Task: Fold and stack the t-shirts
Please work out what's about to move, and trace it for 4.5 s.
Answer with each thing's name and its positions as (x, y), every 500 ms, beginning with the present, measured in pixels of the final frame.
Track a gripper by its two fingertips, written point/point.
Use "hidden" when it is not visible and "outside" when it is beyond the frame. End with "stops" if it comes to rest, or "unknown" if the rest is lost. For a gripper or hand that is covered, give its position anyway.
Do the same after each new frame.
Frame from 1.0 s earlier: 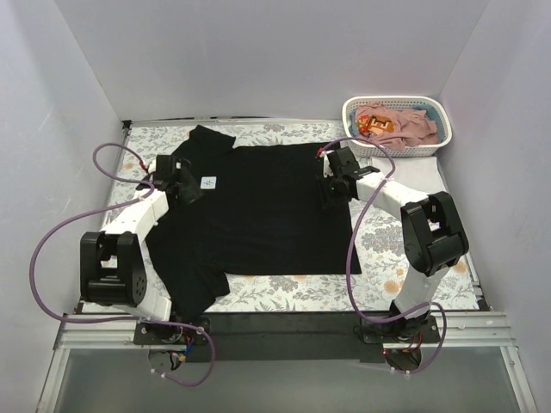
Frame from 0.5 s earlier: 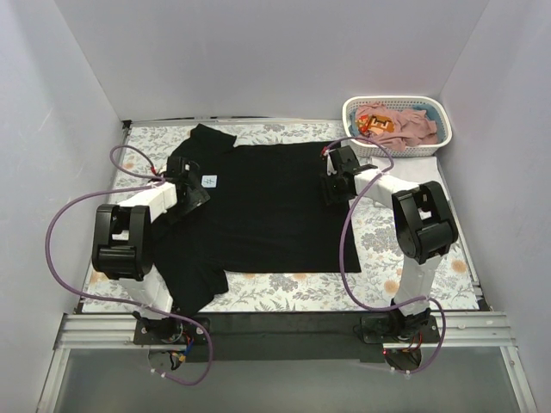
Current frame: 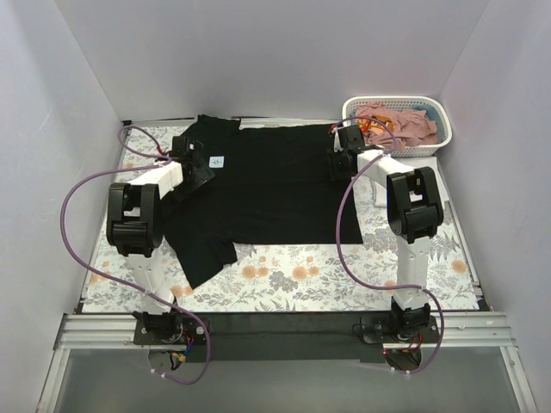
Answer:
robot's left gripper: (188, 197)/(210, 181) (168, 228)/(188, 210) (161, 244)/(173, 231) (163, 244)/(172, 234) (164, 241)/(169, 236) (166, 238)/(168, 236) (166, 238)/(168, 236) (166, 238)/(167, 237) (163, 243)/(164, 241) (160, 233)/(161, 232)
robot's right gripper: (333, 178)/(344, 176) (337, 213)/(349, 211) (344, 235)/(356, 232) (346, 241)/(357, 238) (350, 242)/(364, 240) (352, 243)/(365, 243) (352, 237)/(365, 237) (355, 239)/(363, 239) (362, 246)/(362, 246) (364, 224)/(364, 224)

